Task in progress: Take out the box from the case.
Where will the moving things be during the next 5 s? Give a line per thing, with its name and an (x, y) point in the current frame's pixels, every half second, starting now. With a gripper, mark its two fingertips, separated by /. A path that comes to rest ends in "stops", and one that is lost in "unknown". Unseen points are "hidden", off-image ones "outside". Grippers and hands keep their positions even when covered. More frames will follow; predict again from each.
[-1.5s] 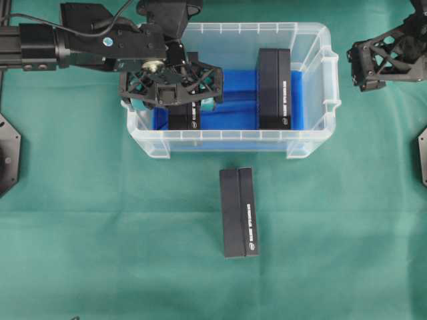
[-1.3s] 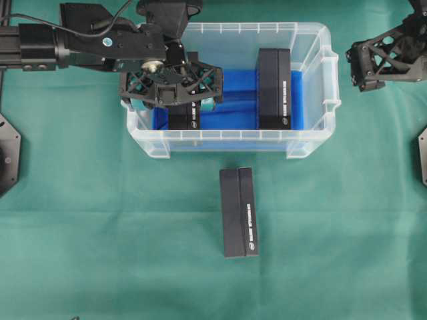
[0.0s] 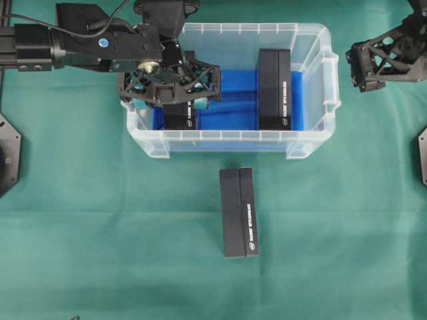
black box: (180, 90) (176, 85) (171, 80) (173, 71) (169, 69) (169, 69) (169, 69) (169, 69) (169, 70) (168, 116) (157, 191)
robot's left gripper: (167, 97)/(195, 98) (166, 85)/(196, 86) (154, 68)/(189, 68) (152, 52)/(189, 50) (148, 49)/(185, 48) (147, 49)/(185, 47) (147, 49)/(185, 48) (147, 49)/(185, 48) (148, 49)/(185, 48) (148, 94)/(186, 92) (133, 184)/(173, 181)

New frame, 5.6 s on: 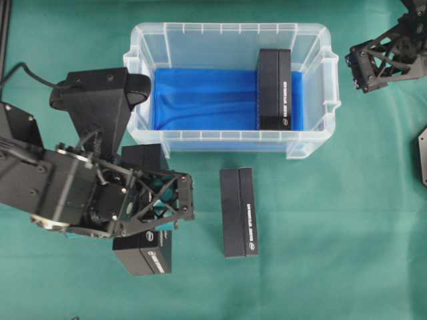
black box: (143, 209) (143, 207) (152, 207) (160, 207) (163, 209) stops
robot's left gripper: (118, 204)/(158, 201) (120, 201)/(155, 199) (136, 208)/(167, 207) (138, 207)/(168, 206) (135, 212)/(183, 211) (137, 217)/(186, 214) (105, 198)/(165, 196) (84, 192)/(142, 195) (22, 179)/(77, 182) (14, 119)/(69, 119) (7, 78)/(62, 77)
robot's right gripper: (353, 66)/(403, 55) (352, 67)/(403, 56) (352, 67)/(403, 56) (353, 67)/(403, 56) (352, 68)/(402, 57) (352, 68)/(402, 57) (352, 68)/(403, 57) (353, 68)/(403, 57) (355, 69)/(405, 58) (355, 69)/(406, 61) (356, 72)/(408, 67)

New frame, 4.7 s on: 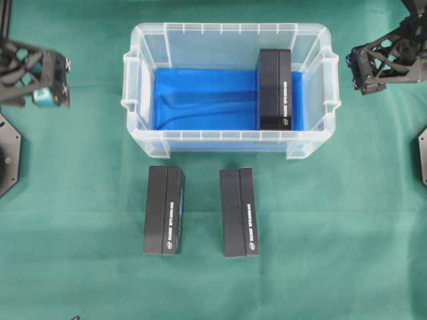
robot's left gripper: (13, 93)/(68, 92) (7, 77)/(62, 76) (8, 77)/(63, 78) (12, 75)/(68, 76) (13, 74)/(68, 78) stops
robot's right gripper: (355, 72)/(406, 66) (356, 72)/(408, 67) (352, 71)/(404, 69) (296, 65)/(348, 64) (253, 66)/(305, 64) (252, 68)/(304, 66) (252, 67)/(304, 66) (252, 68)/(304, 66) (252, 68)/(304, 66) (254, 74)/(304, 72) (254, 79)/(302, 79)

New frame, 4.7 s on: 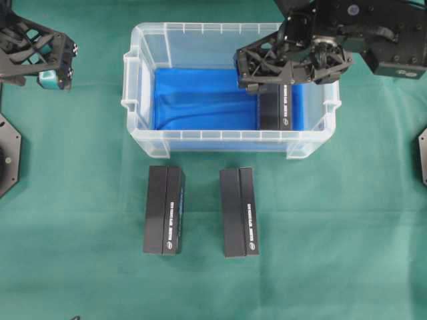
black box: (274, 89) (275, 89) (276, 89) (277, 90) (279, 90) (277, 90) (278, 89) (277, 89) (281, 78) (285, 66) (289, 61)
robot's left gripper: (13, 74)/(68, 79) (18, 75)/(72, 79) (20, 77)/(74, 81) (21, 78)/(75, 84) (21, 81)/(75, 86) (21, 82)/(75, 87) stops
robot's right gripper: (252, 77)/(302, 76) (254, 81)/(301, 81) (251, 84)/(297, 84) (255, 86)/(301, 86) (256, 91)/(302, 91) (253, 93)/(298, 93) (258, 91)/(290, 92) (259, 89)/(292, 90) (264, 67)/(301, 69) (267, 45)/(308, 49) (273, 40)/(314, 44)

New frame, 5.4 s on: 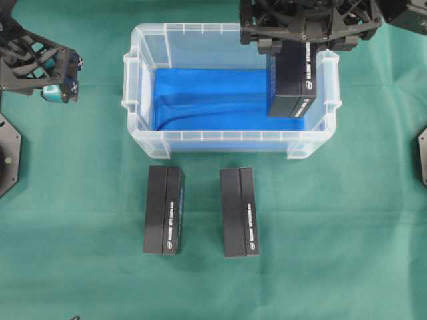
black box: (291, 61) (291, 61) (291, 61) (290, 108) (293, 147) (302, 174) (308, 198) (299, 206) (294, 209) stops
robot's right gripper: (273, 40)/(314, 44) (273, 40)/(314, 44) (272, 41)/(314, 44) (269, 70)/(312, 72) (270, 147)/(314, 149) (285, 183)/(330, 183) (290, 190)/(334, 190) (282, 200)/(320, 199) (279, 205)/(313, 206) (279, 205)/(315, 206) (273, 206)/(320, 206)

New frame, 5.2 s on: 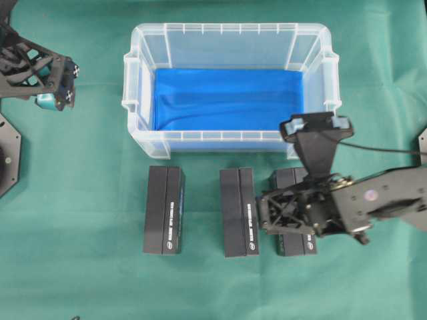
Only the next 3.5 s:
robot's right gripper: (273, 204)/(322, 205) (292, 188)/(348, 189) (296, 188)/(353, 188) (363, 186)/(419, 185) (385, 174)/outside (375, 130)/outside (364, 86)/(418, 87) (364, 86)/(418, 88)

